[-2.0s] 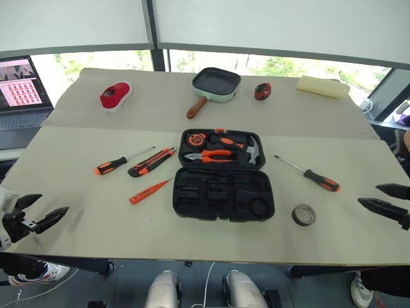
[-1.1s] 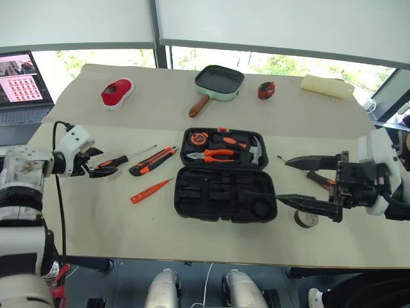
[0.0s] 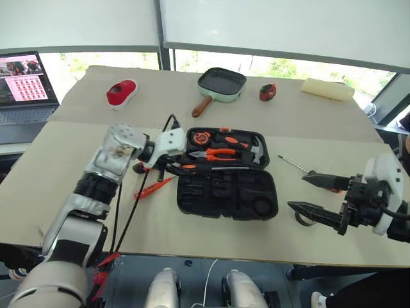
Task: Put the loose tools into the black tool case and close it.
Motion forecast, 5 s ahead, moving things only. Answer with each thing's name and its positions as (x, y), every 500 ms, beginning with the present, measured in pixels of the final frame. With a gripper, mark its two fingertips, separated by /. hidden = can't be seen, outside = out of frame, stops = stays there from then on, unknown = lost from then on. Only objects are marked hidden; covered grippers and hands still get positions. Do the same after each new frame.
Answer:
black and orange screwdriver: (208, 167) (215, 173) stops
black and orange screwdriver: (316, 176) (319, 178) (319, 178) (319, 178) (320, 178) (318, 177) (316, 176) (317, 176) (316, 173) (250, 183) (245, 178)
left gripper: (194, 162)/(194, 173) (201, 167)/(199, 176) (204, 166)/(202, 180) (212, 169)/(210, 179) (218, 174)/(215, 178) (204, 172)/(201, 190) (190, 169)/(186, 201) (192, 176)/(192, 209) (191, 172)/(193, 205) (185, 171)/(185, 203) (183, 172)/(184, 203)
right gripper: (302, 178)/(287, 203) (297, 184)/(281, 208) (297, 186)/(280, 210) (297, 186)/(280, 210) (297, 185)/(281, 209) (334, 184)/(315, 204) (372, 183)/(348, 200) (343, 177)/(324, 192) (334, 182)/(323, 187) (268, 183)/(267, 193) (263, 173)/(263, 184)

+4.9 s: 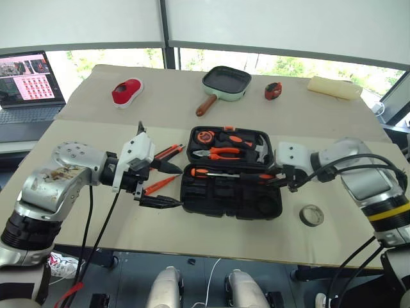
black and orange screwdriver: (215, 173) (215, 173) (215, 173) (215, 173) (214, 173) (213, 173) (211, 173) (208, 174) (204, 175) (208, 175) (215, 175)
black and orange screwdriver: (247, 177) (240, 182) (238, 182) (238, 182) (237, 182) (237, 182) (235, 182) (231, 182) (227, 182) (231, 183) (238, 184)
orange voltage tester: (156, 186) (156, 186) (156, 186) (156, 186) (155, 187) (154, 187) (152, 188) (149, 189) (146, 191) (149, 190) (156, 187)
orange and black utility knife: (160, 158) (160, 158) (160, 158) (160, 158) (158, 158) (158, 158) (156, 159) (152, 161) (149, 163) (152, 161) (160, 158)
roll of black tape: (311, 216) (311, 216) (311, 215) (311, 215) (309, 214) (309, 214) (306, 213) (302, 211) (297, 210) (301, 213) (309, 218)
black tool case: (230, 173) (230, 173) (230, 173) (230, 173) (228, 173) (228, 173) (226, 173) (222, 173) (218, 174) (222, 174) (229, 175)
left gripper: (183, 172)/(184, 203) (184, 171)/(184, 202) (184, 169)/(184, 201) (184, 169)/(184, 201) (183, 169)/(184, 200) (183, 169)/(184, 200) (184, 166)/(186, 197) (185, 164)/(187, 196) (186, 165)/(188, 195) (137, 184)/(149, 208) (97, 190)/(119, 209)
right gripper: (264, 173)/(265, 184) (258, 176)/(258, 187) (248, 168)/(250, 194) (240, 175)/(236, 182) (235, 180)/(234, 185) (237, 175)/(235, 180) (233, 177)/(231, 182) (228, 178)/(227, 183) (223, 179)/(223, 183) (230, 170)/(229, 188) (238, 160)/(235, 192)

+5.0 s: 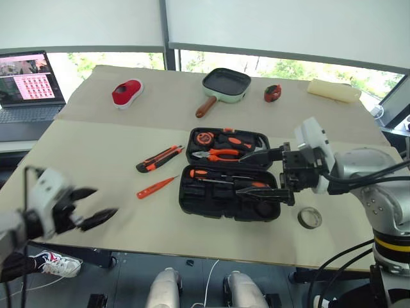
orange voltage tester: (156, 187) (153, 188) (159, 179) (177, 164) (214, 180) (215, 190) (212, 189) (209, 187) stops
left gripper: (97, 190)/(119, 209) (131, 181)/(143, 202) (146, 176)/(149, 185) (161, 163)/(163, 172) (196, 175)/(196, 182) (199, 184)/(198, 191) (196, 183)/(195, 190) (193, 182)/(192, 189) (198, 179)/(194, 190) (207, 180)/(204, 187) (216, 181)/(213, 184)
right gripper: (238, 160)/(235, 192) (238, 172)/(231, 205) (243, 174)/(233, 206) (253, 175)/(242, 205) (258, 175)/(245, 203) (261, 176)/(247, 203) (260, 176)/(245, 202) (258, 175)/(244, 202) stops

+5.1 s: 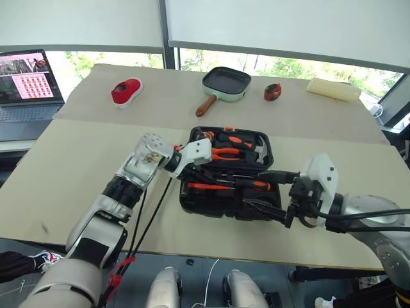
orange and black utility knife: (160, 158) (159, 158) (159, 158) (152, 160) (163, 157) (158, 158) (160, 157) (166, 151) (220, 196) (217, 203) (217, 203)
left gripper: (217, 180)/(214, 184) (213, 181)/(211, 185) (210, 182)/(208, 186) (175, 155)/(179, 166) (111, 161)/(129, 180) (147, 151)/(156, 169) (152, 156)/(158, 167) (154, 150)/(158, 166) (195, 191)/(201, 205) (200, 186)/(202, 206) (208, 173)/(206, 200)
right gripper: (257, 175)/(242, 200) (256, 176)/(241, 201) (255, 177)/(240, 203) (251, 173)/(238, 199) (242, 167)/(231, 195) (240, 173)/(227, 203) (240, 175)/(226, 204) (247, 176)/(234, 205) (264, 185)/(249, 213) (264, 185)/(248, 212) (265, 184)/(248, 209)

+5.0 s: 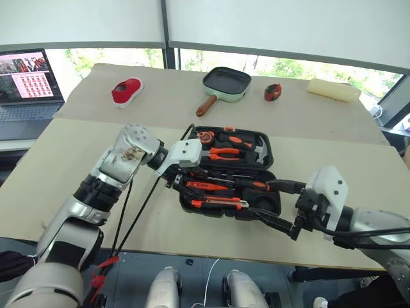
left gripper: (208, 173)/(206, 200) (191, 192)/(190, 197) (197, 194)/(195, 200) (223, 181)/(221, 186) (230, 190)/(228, 194) (232, 195)/(229, 200) (228, 201)/(225, 205) (231, 197)/(228, 201) (217, 151)/(216, 175) (209, 177)/(202, 209) (206, 180)/(201, 213)
right gripper: (265, 184)/(248, 209) (265, 184)/(248, 209) (266, 182)/(249, 207) (267, 185)/(249, 210) (268, 189)/(249, 213) (269, 190)/(250, 214) (270, 189)/(251, 212) (270, 190)/(252, 213) (350, 210)/(324, 225) (324, 216)/(302, 230) (303, 212)/(292, 219)

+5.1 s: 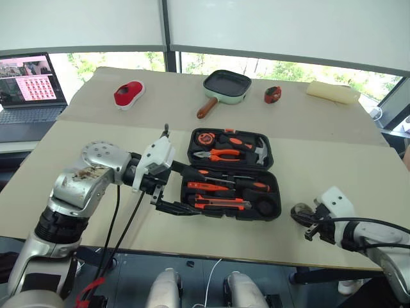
black and orange screwdriver: (215, 175) (215, 175) (215, 175) (217, 175) (216, 175) (212, 178) (210, 186) stops
black and orange screwdriver: (238, 184) (238, 184) (238, 184) (240, 184) (240, 184) (236, 187) (235, 194) stops
orange voltage tester: (209, 187) (209, 187) (209, 187) (209, 187) (209, 187) (206, 192) (204, 200) stops
orange and black utility knife: (218, 203) (218, 203) (218, 203) (220, 203) (219, 203) (217, 209) (215, 218) stops
roll of black tape: (302, 214) (278, 206) (268, 205) (267, 207) (267, 208) (264, 211) (264, 219) stops
black tool case: (230, 175) (230, 175) (230, 175) (231, 175) (231, 175) (228, 178) (226, 185) stops
left gripper: (206, 179)/(202, 212) (204, 176)/(200, 210) (204, 175)/(200, 209) (193, 169)/(191, 196) (171, 172)/(170, 175) (177, 188)/(177, 192) (169, 191)/(169, 195) (178, 171)/(178, 174) (197, 155)/(196, 158) (186, 153)/(186, 157) (185, 153)/(185, 158)
right gripper: (299, 211)/(291, 216) (276, 205)/(268, 210) (265, 205)/(258, 211) (272, 194)/(265, 208) (289, 178)/(290, 181) (276, 187)/(277, 191) (279, 197)/(279, 201) (272, 178)/(273, 181) (257, 156)/(257, 159) (261, 155)/(262, 159) (263, 154)/(264, 158)

